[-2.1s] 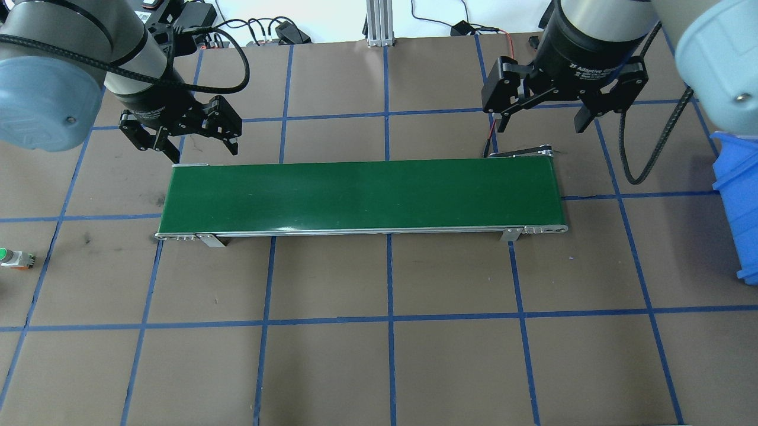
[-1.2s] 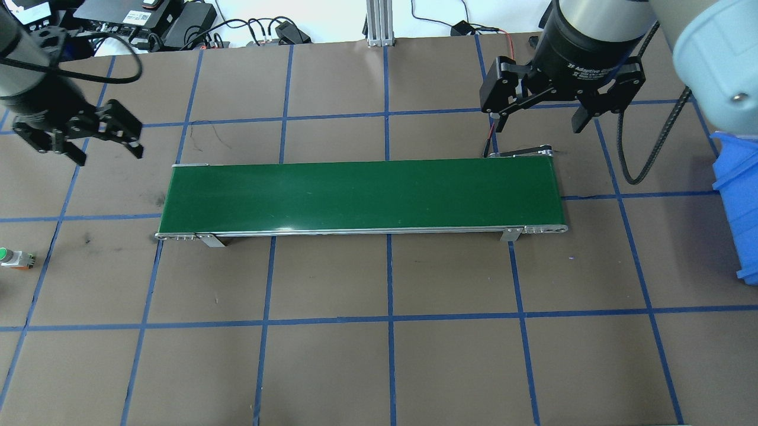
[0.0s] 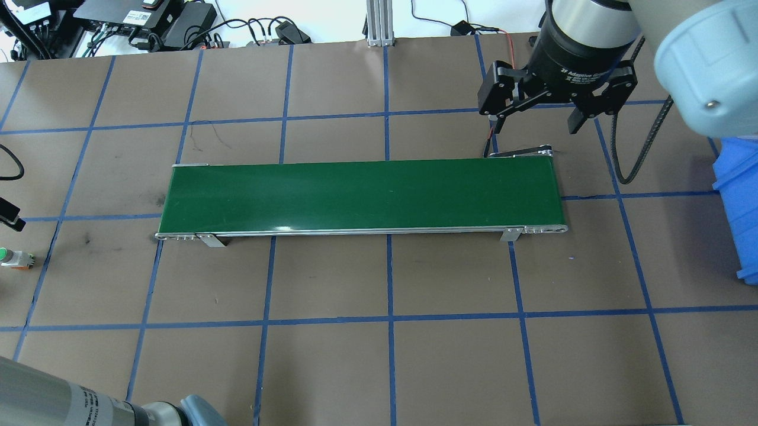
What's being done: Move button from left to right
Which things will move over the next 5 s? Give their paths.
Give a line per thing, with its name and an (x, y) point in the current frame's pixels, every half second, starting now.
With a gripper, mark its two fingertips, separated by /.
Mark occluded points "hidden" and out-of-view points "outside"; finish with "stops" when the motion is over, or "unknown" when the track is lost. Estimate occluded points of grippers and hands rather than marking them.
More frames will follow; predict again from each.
green push button with white body: (15, 258) (15, 258) (15, 258) (11, 255) (15, 229) (61, 171) (163, 162) (191, 179) (196, 184) (216, 185) (250, 184)
robot's left gripper: outside/(20, 226) outside/(29, 241) (21, 255)/(24, 255) (23, 257)/(23, 257) (7, 232)/(7, 232) (77, 167)/(77, 167) (175, 161)/(175, 161) (199, 178)/(199, 178) (177, 179)/(216, 181) (180, 174)/(222, 174) (176, 167)/(225, 164)
robot's right gripper: (498, 127)/(568, 128) (497, 126)/(568, 128) (497, 122)/(568, 123) (497, 122)/(568, 123) (497, 122)/(568, 123) (497, 123)/(568, 124) (497, 123)/(567, 124) (497, 122)/(567, 123) (497, 122)/(567, 123) (496, 123)/(565, 124) (499, 113)/(565, 111)

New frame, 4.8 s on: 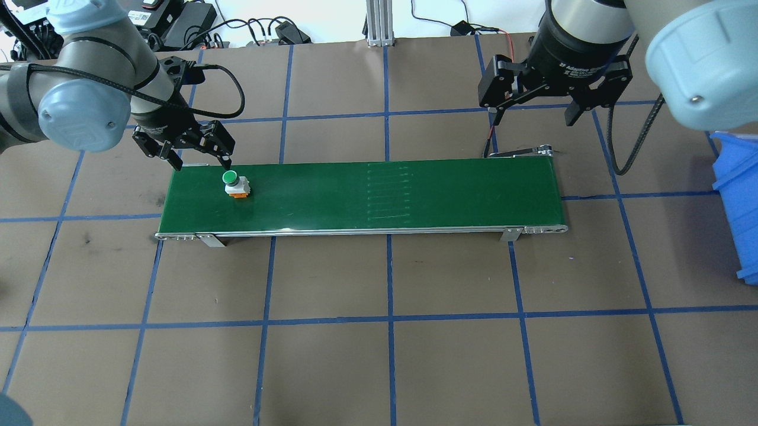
green push button with white body: (236, 185) (271, 183) (303, 182) (338, 181) (375, 181) (409, 180) (445, 179) (471, 179) (514, 142) (603, 103) hidden
robot's left gripper: (183, 167)/(228, 166) (166, 163)/(217, 159) (157, 159)/(209, 152) (139, 160)/(196, 154) (122, 172)/(183, 166) stops
robot's right gripper: (497, 119)/(565, 120) (489, 110)/(548, 108) (450, 129)/(499, 132) (424, 156)/(468, 169) (416, 163)/(458, 181) (409, 160)/(449, 180) (428, 170)/(453, 180) (470, 182)/(470, 182) (498, 155)/(498, 155) (623, 105)/(623, 105) outside

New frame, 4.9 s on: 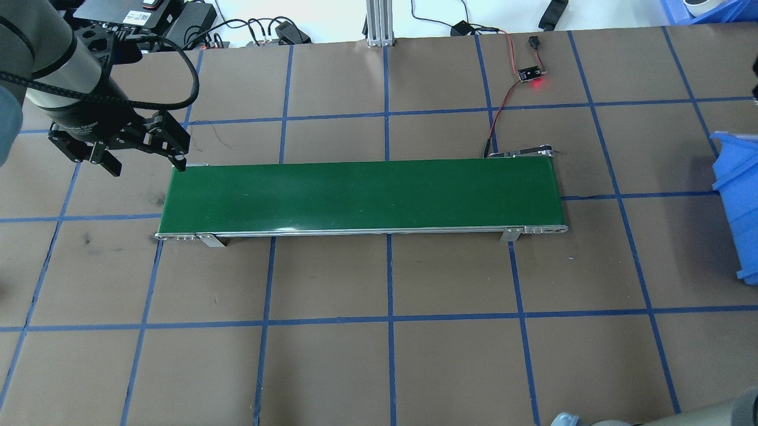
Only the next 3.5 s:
robot's right gripper: outside outside outside outside outside outside outside (731, 136)/outside

